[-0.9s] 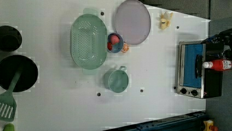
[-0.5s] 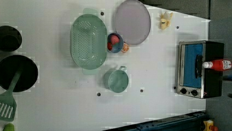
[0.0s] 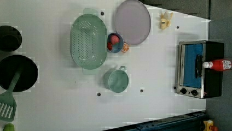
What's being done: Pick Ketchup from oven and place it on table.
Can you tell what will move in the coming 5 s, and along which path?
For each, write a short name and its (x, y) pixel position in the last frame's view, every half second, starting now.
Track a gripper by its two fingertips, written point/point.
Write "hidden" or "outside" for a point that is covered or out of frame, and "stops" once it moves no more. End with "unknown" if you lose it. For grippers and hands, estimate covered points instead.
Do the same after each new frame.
red ketchup bottle: (219, 65) (219, 65) (219, 65) (219, 65) (219, 67) (219, 65) (220, 61) (221, 57) (222, 53) (195, 55) (167, 61)
black robot gripper: outside outside (226, 64)/(229, 78) (223, 62)/(225, 77) (220, 59)/(223, 74) (221, 59)/(222, 72) (222, 54)/(225, 68) (223, 50)/(228, 63) (225, 45)/(230, 58) (195, 47)/(203, 59) (165, 53)/(173, 64)

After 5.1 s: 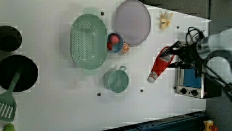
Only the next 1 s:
red ketchup bottle: (161, 64) (153, 68) (149, 71)
black robot gripper: (160, 56)/(167, 67) (152, 61)/(159, 72) (149, 61)/(156, 73)

